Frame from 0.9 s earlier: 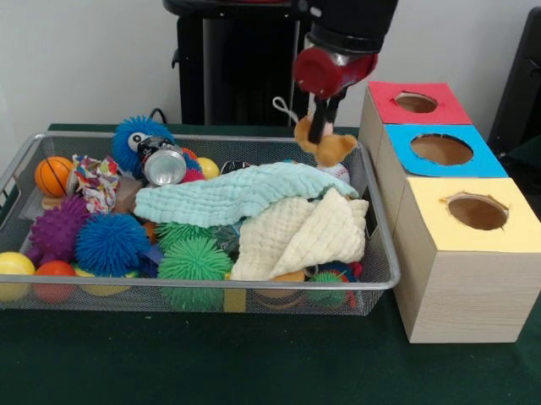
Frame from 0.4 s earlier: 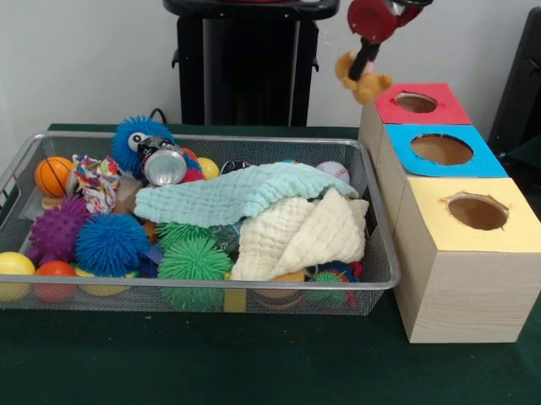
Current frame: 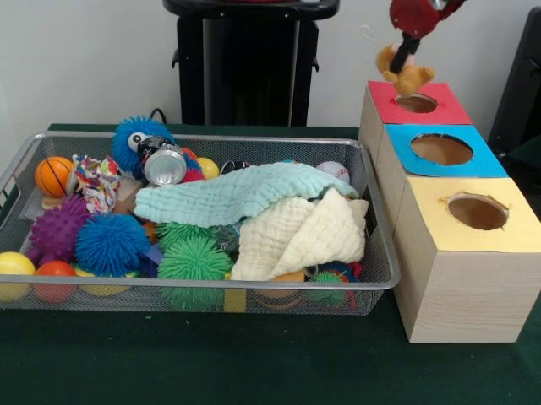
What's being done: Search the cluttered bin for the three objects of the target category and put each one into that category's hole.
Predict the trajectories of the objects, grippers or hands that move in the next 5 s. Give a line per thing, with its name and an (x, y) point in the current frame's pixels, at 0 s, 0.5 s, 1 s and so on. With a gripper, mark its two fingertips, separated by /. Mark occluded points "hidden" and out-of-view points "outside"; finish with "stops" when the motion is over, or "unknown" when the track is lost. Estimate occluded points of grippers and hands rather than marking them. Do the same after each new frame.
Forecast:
small tan plush animal: (404, 72) (418, 87) (406, 100) (406, 100) (427, 97) (437, 94) (431, 90) (422, 87) (416, 89) (413, 92) (413, 93)
gripper: (400, 67)/(398, 68) (413, 82)/(411, 84) (403, 95)/(401, 96) (404, 97)/(402, 98) (426, 93)/(424, 95) (439, 89)/(437, 91) (429, 87)/(427, 89) (420, 80)/(418, 81) (415, 84)/(413, 86) (411, 88)/(409, 89) (418, 84)/(403, 97)

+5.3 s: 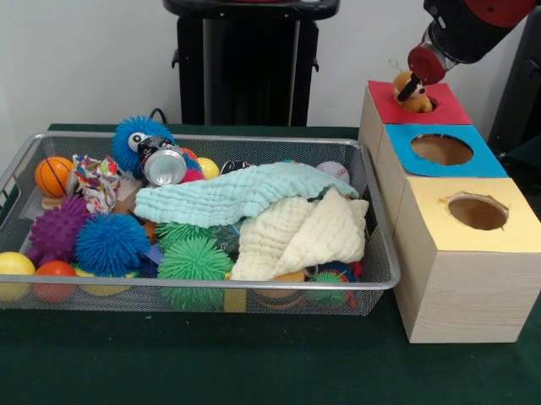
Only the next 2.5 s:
gripper: (420, 85)/(405, 98) (416, 84)/(401, 96) (425, 72)/(408, 84) (446, 56)/(429, 68) (458, 72)/(439, 77) unknown

